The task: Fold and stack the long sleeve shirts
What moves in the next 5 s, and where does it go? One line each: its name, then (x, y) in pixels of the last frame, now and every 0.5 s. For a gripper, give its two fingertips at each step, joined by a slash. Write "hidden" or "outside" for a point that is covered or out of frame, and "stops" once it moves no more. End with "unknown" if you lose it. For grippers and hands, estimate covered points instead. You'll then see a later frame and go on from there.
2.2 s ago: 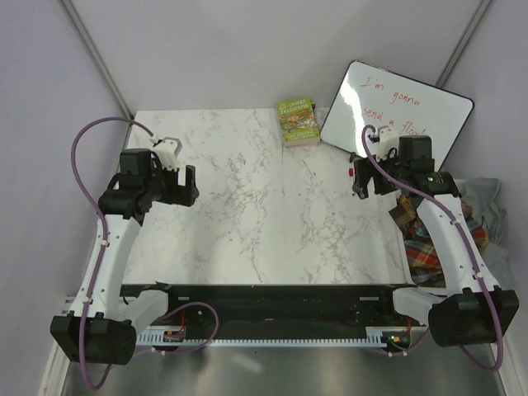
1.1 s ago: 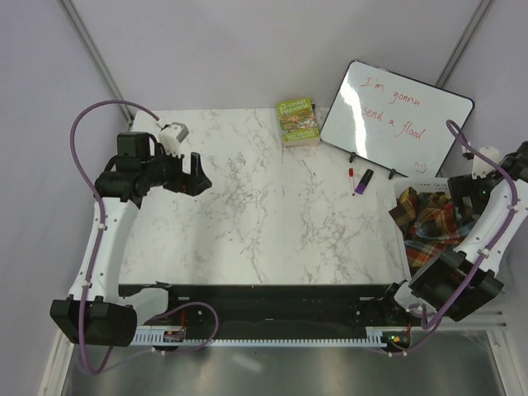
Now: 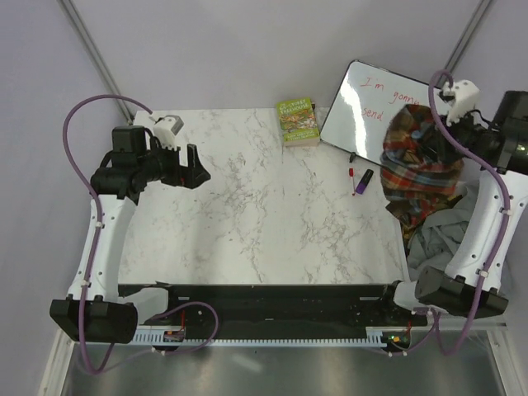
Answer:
red plaid long sleeve shirt: (419, 165) (273, 142) (260, 194) (269, 210) (269, 210) (269, 210) (269, 210) (269, 210) (255, 170) (232, 155) (209, 155)
robot's left gripper: (185, 170)/(209, 175) (148, 157)/(171, 151) (148, 157)/(171, 154) (180, 199)/(200, 206) (190, 189)/(203, 193) (195, 146)/(195, 146) (188, 171)/(210, 174) (193, 200)/(214, 200) (207, 134)/(207, 134) (196, 89)/(196, 89) (200, 84)/(200, 84)
robot's right gripper: (420, 147)/(422, 146) (272, 121)/(273, 119) (286, 159)/(301, 150) (302, 197)/(318, 189) (295, 189)/(311, 181) (303, 183)/(309, 180) (307, 171)/(313, 168) (303, 176)/(318, 167) (305, 172)/(324, 161) (311, 162)/(329, 149) (282, 193)/(295, 175)

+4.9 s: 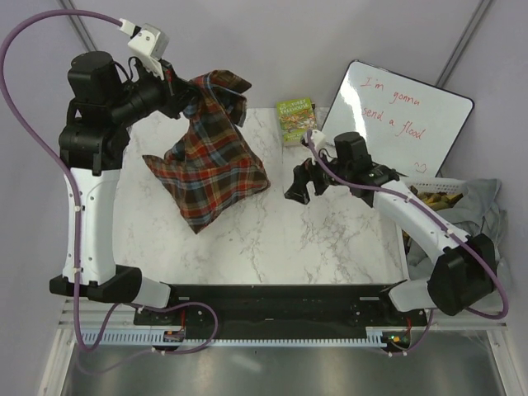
red plaid long sleeve shirt: (209, 155) (211, 156) (222, 169) (244, 203) (249, 217) (252, 219) (252, 221) (254, 224) (255, 224) (252, 219) (249, 217)
robot's left gripper: (200, 87)/(200, 87) (198, 84)/(198, 84) (168, 125)/(168, 125) (190, 208)/(192, 209) (186, 206)/(202, 218) (210, 229)/(222, 243) (235, 254)/(236, 256) (205, 222)/(217, 237) (201, 235)/(201, 235) (200, 141)/(200, 141) (208, 135)/(208, 135)
robot's right gripper: (287, 194)/(301, 178) (248, 166)/(257, 147) (289, 135)/(289, 135) (311, 245)/(311, 245) (329, 274)/(322, 256) (291, 254)/(290, 238) (295, 229)/(300, 221) (289, 224)/(294, 219) (295, 232)/(299, 230) (300, 223)/(309, 213) (258, 183)/(265, 157)

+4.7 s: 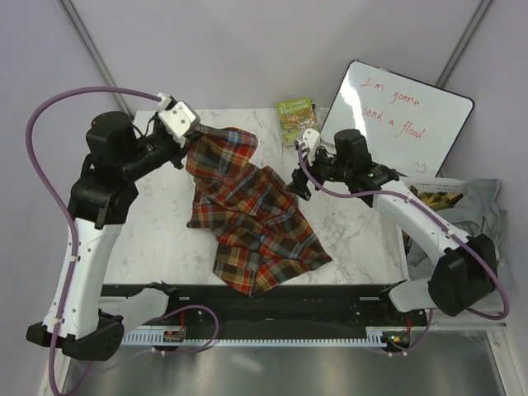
red plaid long sleeve shirt: (248, 215) (250, 219) (251, 221) (251, 221) (272, 214) (280, 212) (280, 214) (272, 220) (268, 220) stops
robot's left gripper: (203, 130)/(203, 130) (210, 142)/(210, 142) (211, 149)/(211, 149) (210, 149)/(210, 149) (242, 198)/(242, 199) (217, 187)/(229, 205) (210, 194)/(214, 200) (181, 243)/(181, 243) (190, 194)/(200, 209) (209, 188)/(217, 202) (204, 181)/(213, 193)
robot's right gripper: (286, 188)/(297, 166) (247, 186)/(250, 161) (247, 190)/(246, 177) (252, 178)/(252, 178) (287, 142)/(287, 142) (314, 164)/(314, 164) (318, 168)/(318, 168) (324, 164)/(324, 164) (322, 166)/(322, 166) (321, 175)/(327, 170) (333, 191)/(346, 188)

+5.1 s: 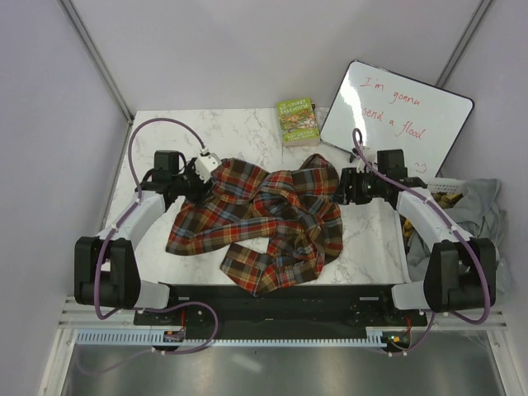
red plaid long sleeve shirt: (267, 221) (267, 221) (267, 221) (267, 221) (267, 221) (267, 220) (266, 217) (259, 207) (252, 197) (276, 177) (274, 199)
robot's left gripper: (202, 181)/(212, 193) (200, 180)/(211, 191) (211, 180)/(216, 193) (226, 196)/(228, 211) (224, 184)/(227, 196) (219, 166)/(222, 174) (215, 176)/(218, 185) (211, 177)/(211, 177) (161, 122)/(161, 122) (97, 126)/(97, 126) (19, 121)/(19, 121)
robot's right gripper: (330, 200)/(341, 199) (323, 204)/(329, 207) (322, 195)/(322, 195) (324, 188)/(324, 188) (326, 185)/(326, 185) (327, 175)/(327, 175) (329, 168)/(329, 168) (330, 165)/(330, 165) (338, 127)/(338, 127) (394, 87)/(394, 87) (461, 81)/(461, 81)

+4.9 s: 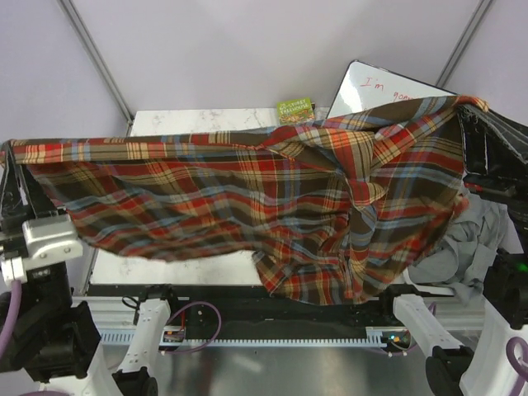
red plaid long sleeve shirt: (276, 197) (252, 217) (253, 216) (255, 216) (255, 215) (248, 211) (240, 210) stops
robot's left gripper: (13, 133)/(13, 133) (144, 135)/(144, 135) (173, 149)/(173, 149) (153, 142)/(175, 154) (172, 227)/(186, 239) (148, 209)/(161, 220) (157, 220)/(171, 232) (159, 237)/(173, 251) (162, 202)/(180, 218) (168, 194)/(185, 209) (168, 194)/(185, 209)
robot's right gripper: (470, 89)/(470, 89) (339, 96)/(339, 96) (307, 129)/(307, 129) (300, 121)/(321, 114) (320, 200)/(331, 188) (324, 239)/(329, 228) (312, 249)/(315, 238) (322, 261)/(324, 251) (299, 180)/(308, 163) (304, 192)/(317, 177) (316, 197)/(319, 194)

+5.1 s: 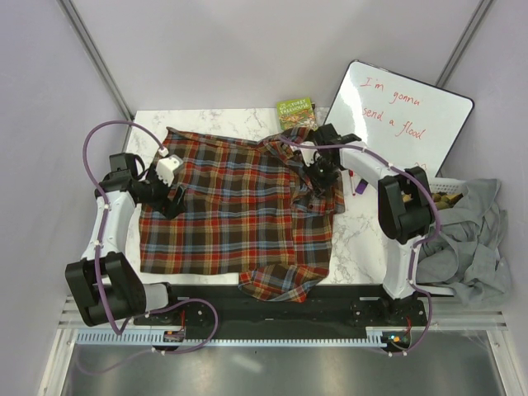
robot's left gripper: (168, 194)/(185, 209) (164, 154)/(184, 164) (177, 143)/(192, 153) (187, 159)/(202, 173) (193, 162)/(208, 177) (192, 163)/(207, 179) (191, 163)/(207, 179) (190, 163)/(206, 178) (188, 164)/(205, 179) (180, 167)/(198, 178) (220, 198)/(229, 219)
robot's right gripper: (316, 195)/(316, 195) (295, 106)/(295, 106) (270, 130)/(270, 130) (286, 165)/(290, 149) (277, 190)/(283, 188) (271, 195)/(276, 194) (269, 202)/(276, 202) (272, 198)/(272, 198) (267, 160)/(267, 160) (236, 222)/(241, 210) (269, 191)/(276, 185)

